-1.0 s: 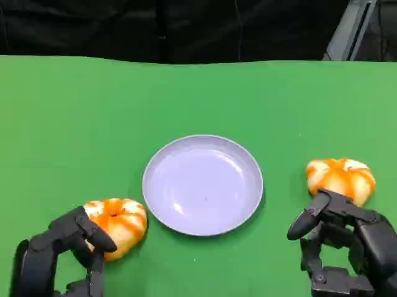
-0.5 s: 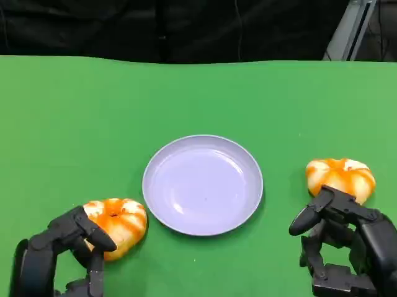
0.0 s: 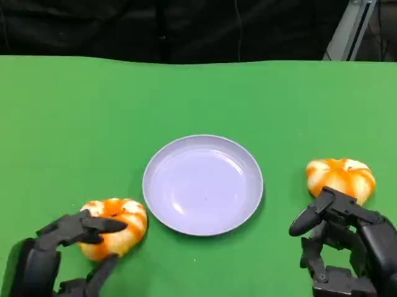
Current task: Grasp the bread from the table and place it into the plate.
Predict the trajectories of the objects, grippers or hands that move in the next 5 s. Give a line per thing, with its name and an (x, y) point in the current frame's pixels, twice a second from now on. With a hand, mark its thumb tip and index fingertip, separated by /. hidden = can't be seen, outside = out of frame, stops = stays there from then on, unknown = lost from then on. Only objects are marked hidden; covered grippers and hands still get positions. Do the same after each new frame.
orange striped bread roll: (112, 228) (113, 226) (113, 223) (112, 215) (108, 201) (109, 193) (128, 183) (172, 164) (201, 164) (210, 170) (212, 171)
left robot hand: (115, 256)/(125, 226) (116, 253)/(125, 215) (116, 250)/(125, 204) (116, 240)/(123, 197) (121, 229)/(116, 189) (121, 222)/(117, 182) (139, 213)/(136, 172) (177, 193)/(181, 153) (192, 192)/(211, 147) (184, 198)/(207, 149) (171, 199)/(186, 151)
right robot hand: (303, 238)/(291, 233) (301, 241)/(289, 236) (299, 243)/(287, 239) (298, 245)/(285, 241) (298, 244)/(286, 241) (298, 244)/(286, 241) (298, 245)/(286, 241) (296, 246)/(284, 242) (295, 247)/(282, 243) (295, 248)/(283, 244) (297, 249)/(285, 246)

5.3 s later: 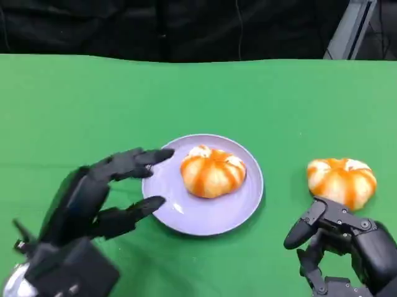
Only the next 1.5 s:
left robot hand: (164, 200)/(173, 152) (144, 216)/(156, 184) (124, 233)/(139, 216) (108, 246)/(126, 241)
right robot hand: (298, 250)/(286, 246) (300, 253)/(286, 250) (302, 257)/(286, 254) (304, 259)/(287, 257)

